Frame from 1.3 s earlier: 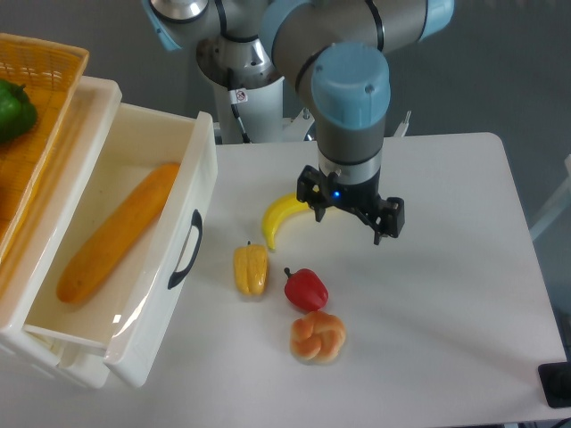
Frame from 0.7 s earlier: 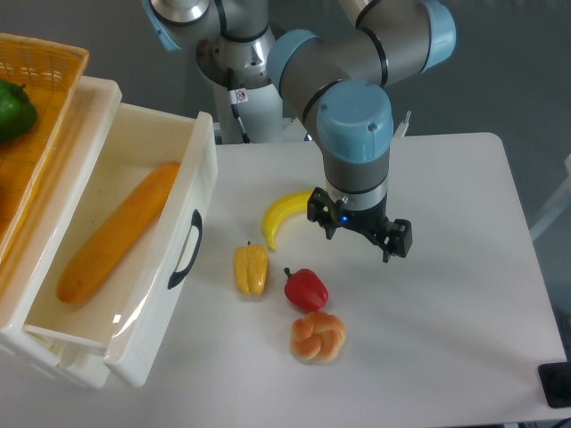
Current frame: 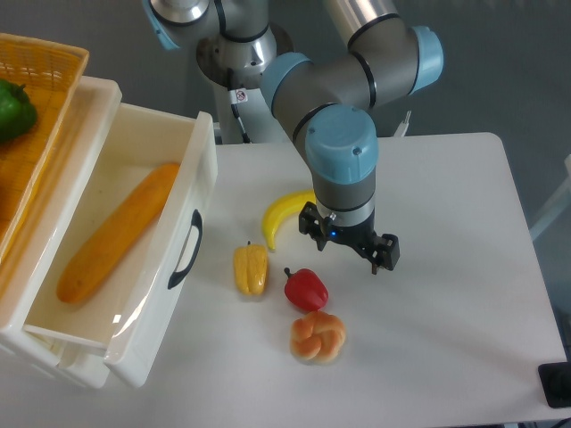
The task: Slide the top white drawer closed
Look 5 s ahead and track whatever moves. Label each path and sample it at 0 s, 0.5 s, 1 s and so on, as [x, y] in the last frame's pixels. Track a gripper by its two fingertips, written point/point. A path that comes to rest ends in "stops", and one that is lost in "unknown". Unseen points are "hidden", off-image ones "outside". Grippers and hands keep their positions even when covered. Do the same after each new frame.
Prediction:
white drawer with black handle: [128, 238] [128, 238] [128, 238] [128, 238] [128, 238] [127, 238] [126, 238] [126, 237] [118, 235] [108, 232] [98, 230]
long orange baguette: [119, 233] [119, 233] [119, 233] [119, 233] [119, 233] [118, 233] [118, 232] [118, 232] [110, 229] [100, 227] [93, 225]
gripper: [373, 267]/[324, 246] [365, 277]/[315, 256] [329, 288]/[278, 274] [304, 291]/[253, 279] [281, 294]/[231, 281] [273, 295]/[223, 281] [265, 294]/[216, 280] [261, 292]/[211, 278] [254, 291]/[203, 275] [242, 289]/[192, 272] [232, 289]/[182, 271]

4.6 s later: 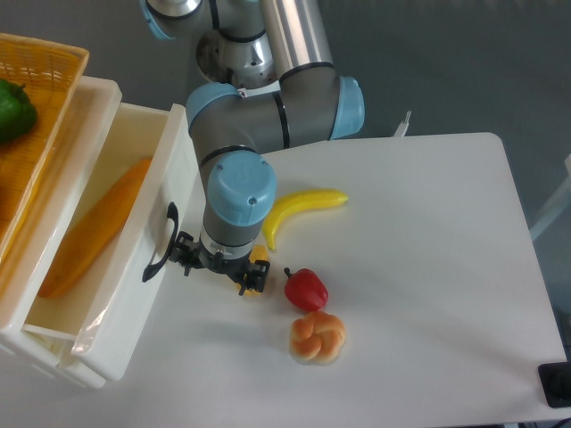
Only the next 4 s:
white drawer with black handle: [105, 231] [96, 229] [87, 226] [77, 224] [68, 222] [63, 221] stops
long orange baguette: [98, 226] [91, 225] [81, 222] hidden hidden hidden hidden hidden hidden
gripper: [240, 289]/[190, 272] [230, 289]/[180, 270] [217, 291]/[168, 270] [204, 291]/[156, 269] [196, 292]/[148, 269] [189, 293]/[141, 269] [187, 293]/[140, 269] [205, 296]/[157, 271] [276, 295]/[228, 270]

